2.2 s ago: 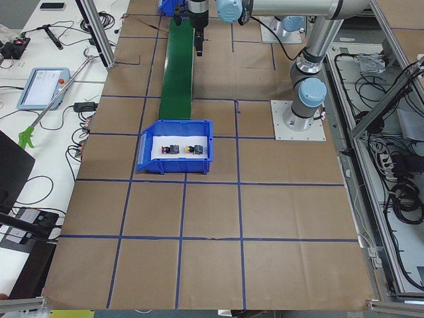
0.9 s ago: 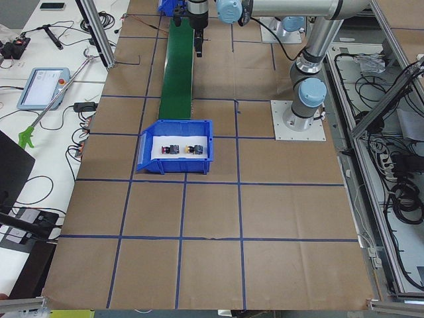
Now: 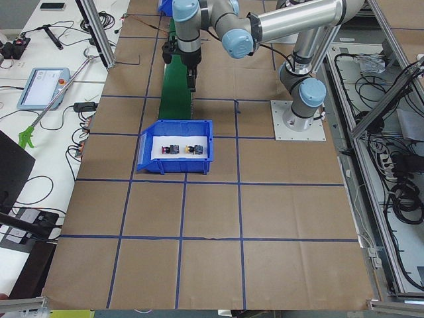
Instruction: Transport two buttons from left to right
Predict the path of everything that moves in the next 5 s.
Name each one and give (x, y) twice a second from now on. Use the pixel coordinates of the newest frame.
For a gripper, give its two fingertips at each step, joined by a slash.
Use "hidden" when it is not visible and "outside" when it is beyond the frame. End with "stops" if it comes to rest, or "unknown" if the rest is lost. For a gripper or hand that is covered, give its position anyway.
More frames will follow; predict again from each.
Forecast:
yellow push button: (194, 150) (194, 150) (194, 150) (194, 150) (194, 150) (194, 150) (194, 150) (195, 151) (194, 149) (192, 143) (189, 136)
robot's left gripper: (193, 91)/(195, 75) (189, 121)/(191, 103) (186, 133)/(189, 115) (185, 143)/(187, 126) (188, 149)/(190, 133) (189, 153)/(191, 137) (190, 155)/(191, 139) (190, 157)/(192, 141) (193, 157)/(193, 150) (189, 153)/(190, 146) (187, 142)/(187, 134)

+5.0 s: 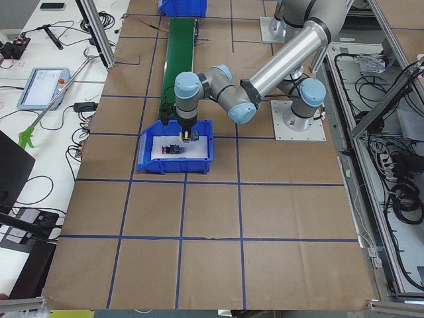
yellow push button: (189, 136) (184, 119) (179, 103) (175, 89) (174, 94) (174, 95) (174, 92) (174, 89) hidden hidden hidden
robot's left gripper: (186, 141)/(187, 134) (178, 121)/(179, 114) (172, 98)/(174, 91) (172, 93)/(174, 87) (171, 99)/(173, 93) (171, 99)/(173, 93) (167, 92)/(171, 79) (163, 82)/(167, 68) (155, 106)/(160, 91) (152, 133)/(157, 116) (158, 141)/(162, 123)

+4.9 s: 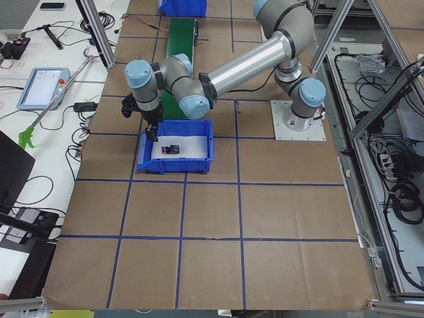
yellow push button: hidden hidden (176, 73) (176, 71) (176, 68) (176, 66) (177, 63) (177, 62) hidden hidden hidden
red push button: (170, 150) (170, 150) (170, 150) (170, 150) (170, 150) (170, 147) (169, 145) (170, 138) (172, 122) (170, 106) (171, 96)
robot's left gripper: (156, 140)/(161, 122) (161, 144)/(165, 127) (165, 151)/(168, 134) (168, 157)/(171, 141) (166, 158)/(169, 143) (165, 156)/(168, 144) (164, 151)/(165, 145) (164, 143)/(165, 138) (167, 127)/(168, 121) (164, 104)/(165, 98) (168, 88)/(168, 83)
robot's right gripper: outside outside outside outside outside outside outside outside outside outside (196, 5)/outside

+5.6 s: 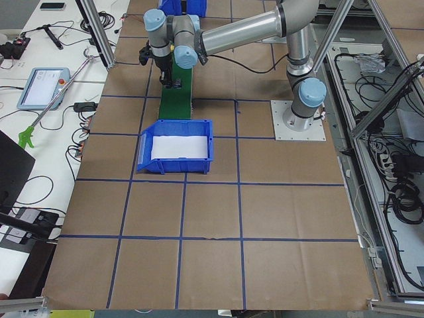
red push button: (173, 83) (173, 89) (172, 95) (173, 94) (173, 92) (174, 89) (174, 86) (175, 83) (175, 80) (175, 77) (175, 74)
robot's left gripper: (169, 87)/(171, 83) (167, 95)/(168, 90) (169, 99)/(170, 94) (169, 99)/(171, 92) (168, 90)/(170, 77) (183, 71)/(184, 58) (197, 60)/(197, 47) stops
robot's right gripper: (185, 16)/(185, 7) (184, 19)/(184, 10) (185, 23)/(185, 14) (183, 25)/(184, 17) (181, 28)/(182, 20) (177, 30)/(179, 22) (181, 34)/(183, 26) (181, 36)/(183, 29) (180, 33)/(181, 29) (180, 24)/(181, 20) outside

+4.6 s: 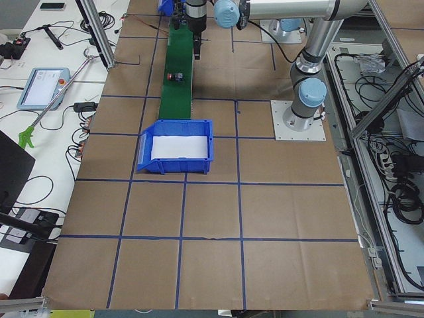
red push button: (175, 77) (175, 74) (175, 71) (176, 68) (176, 65) (176, 63) (176, 60) (177, 57) (177, 54) (177, 51) (178, 48)
robot's right gripper: (181, 20)/(181, 16) outside outside outside outside (197, 3)/(196, 1) (196, 2)/outside outside outside outside outside

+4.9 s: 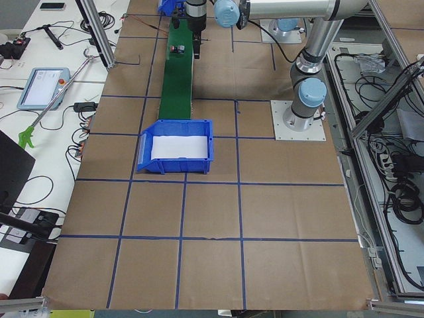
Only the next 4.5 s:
red push button: (178, 49) (178, 47) (178, 44) (178, 42) (178, 39) (178, 37) (179, 35) (179, 33) hidden hidden
robot's right gripper: outside outside (182, 4)/outside (182, 12)/(184, 3) (181, 22)/(184, 14) (177, 29)/(181, 21) (178, 35)/(181, 27) (180, 37)/(182, 30) (181, 27)/(182, 22) outside

